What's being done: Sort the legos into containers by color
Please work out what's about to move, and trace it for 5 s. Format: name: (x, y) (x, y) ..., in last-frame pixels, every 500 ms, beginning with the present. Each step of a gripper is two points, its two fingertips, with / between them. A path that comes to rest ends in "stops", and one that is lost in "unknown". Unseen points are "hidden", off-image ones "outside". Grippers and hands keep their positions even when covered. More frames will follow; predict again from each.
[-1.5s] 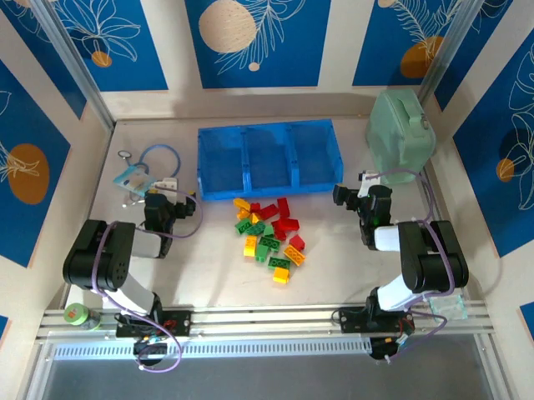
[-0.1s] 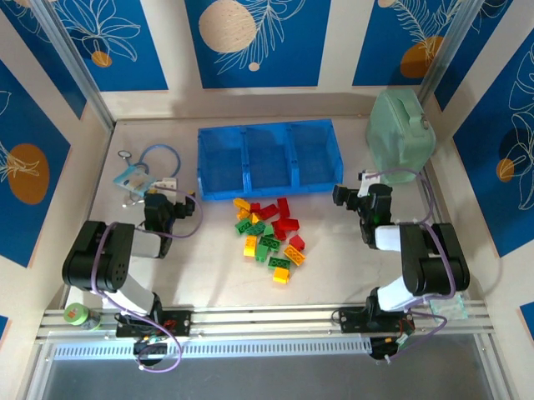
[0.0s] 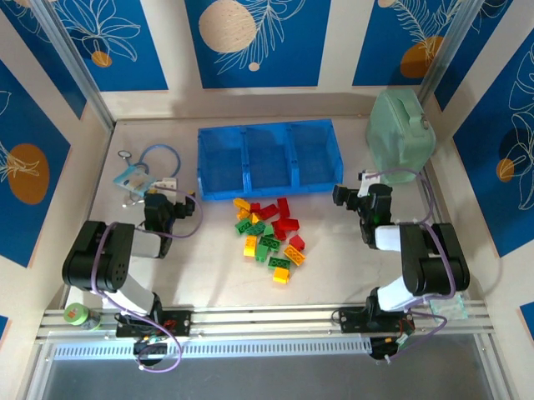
robot's left gripper: (158, 191)/(186, 193) (168, 170)/(199, 170) (212, 209)/(240, 214) (226, 227)/(252, 233) (226, 240)/(250, 244) (232, 246)/(252, 249) (240, 243)/(257, 245) (245, 243)/(254, 244) (239, 227)/(247, 228) (225, 187)/(233, 187) (219, 177)/(226, 177)
robot's right gripper: (341, 186)/(368, 187) (348, 165)/(370, 176) (318, 205)/(348, 210) (304, 210)/(333, 210) (300, 217)/(330, 215) (300, 219)/(330, 217) (301, 221)/(330, 220) (304, 223)/(333, 222) (308, 223)/(336, 223) (305, 225)/(332, 225) (303, 228)/(330, 228)

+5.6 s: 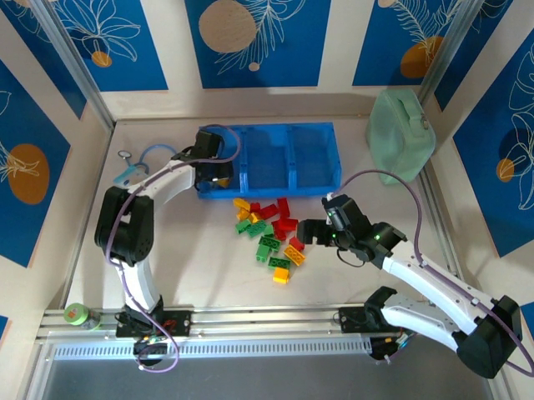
robot's left gripper: (210, 173)/(226, 170) (202, 174)/(219, 171) (196, 211)/(215, 209) (192, 226)/(211, 223) (192, 228)/(210, 225) (191, 230)/(210, 226) stops
robot's right gripper: (303, 229)/(329, 229) (301, 233)/(326, 232) (280, 236)/(303, 229) (246, 243)/(266, 233) (252, 256)/(270, 248) (253, 256)/(270, 248) (246, 257)/(263, 249) (247, 255)/(266, 249) (249, 253)/(261, 250) (251, 256)/(262, 252) (245, 218)/(254, 216)

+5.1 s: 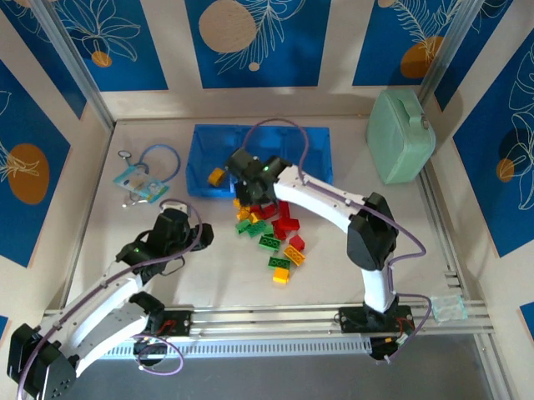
robot's left gripper: (190, 233)/(208, 230) (197, 242)/(215, 241) (205, 240)/(223, 240) (224, 227)/(242, 229) (236, 220)/(251, 222) (237, 222)/(249, 223) (220, 228)/(236, 228) (226, 229)/(241, 231) (233, 229)/(239, 230) (249, 186)/(255, 187) (252, 177)/(265, 180)
robot's right gripper: (248, 198)/(257, 196) (255, 177)/(264, 176) (248, 177)/(270, 172) (282, 205)/(299, 203) (309, 226)/(325, 227) (310, 226)/(325, 228) (306, 227)/(320, 228) (305, 227)/(319, 228) (309, 224)/(322, 225) (312, 231)/(325, 232) (316, 236)/(330, 238)

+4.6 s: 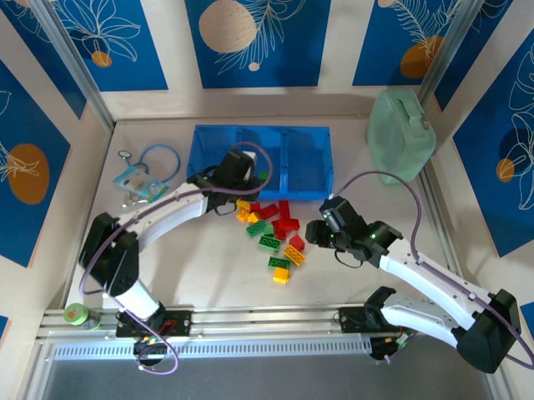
long green lego brick: (279, 263) (279, 263) (279, 263) (279, 263) (279, 263) (279, 263) (279, 264) (276, 243) (271, 207) (265, 171) (263, 173)
robot's left gripper: (248, 187)/(255, 188) (252, 177)/(264, 180) (239, 174)/(260, 178) (210, 234)/(230, 237) (209, 237)/(228, 238) (207, 240)/(226, 241) (206, 240)/(225, 241) (206, 240)/(225, 240) (205, 237)/(224, 238) (205, 240)/(224, 240) (212, 244)/(231, 247)
robot's right gripper: (312, 231)/(325, 232) (316, 236)/(330, 238) (300, 246)/(316, 244) (268, 250)/(288, 242) (262, 266)/(281, 254) (266, 268)/(280, 255) (270, 265)/(278, 256) (263, 256)/(269, 250) (256, 196)/(264, 192) (257, 165)/(265, 163) (249, 166)/(269, 159)

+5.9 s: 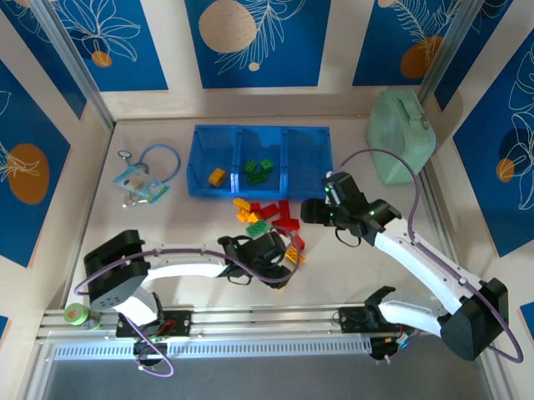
small yellow lego brick: (279, 280) hidden hidden hidden hidden (306, 186) stops
robot's left gripper: (266, 263)/(284, 276) (274, 273)/(285, 280) (283, 209)/(295, 214) (297, 161)/(308, 164) (290, 149)/(311, 158) (249, 184)/(271, 194) (210, 209)/(233, 215) (202, 210)/(225, 213) stops
robot's right gripper: (307, 210)/(329, 211) (319, 215)/(341, 218) (323, 228)/(343, 232) (320, 240)/(340, 245) (316, 246)/(337, 248) (296, 258)/(318, 252) (283, 246)/(303, 240) (311, 166)/(331, 169) (299, 162)/(315, 163) (298, 177)/(315, 177) (299, 188)/(316, 188)

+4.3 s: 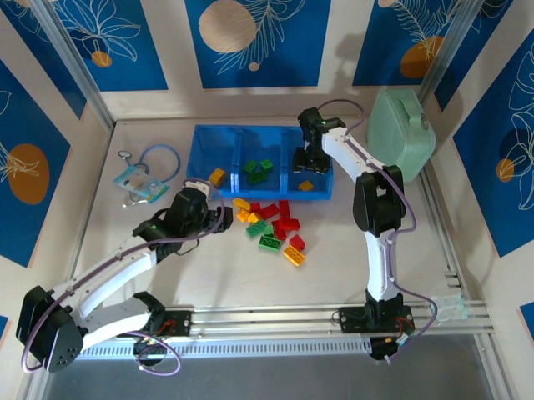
small yellow lego brick: (306, 186) (306, 186) (307, 185) (265, 175) (223, 165) (220, 168) (222, 182) stops
robot's left gripper: (204, 211)/(227, 212) (205, 211)/(227, 212) (205, 212)/(227, 213) (191, 198)/(214, 198) (181, 201)/(204, 201) (178, 204)/(202, 204) (194, 213)/(217, 216) (255, 235)/(275, 247) (283, 244)/(302, 259) (290, 246)/(309, 261) (280, 249)/(299, 265)
robot's right gripper: (299, 171)/(316, 171) (299, 184)/(315, 184) (302, 188)/(314, 188) (289, 156)/(302, 155) (224, 158)/(236, 156) (214, 161)/(228, 159) (226, 156)/(247, 153) (308, 166)/(333, 171) (330, 190)/(357, 199) stops

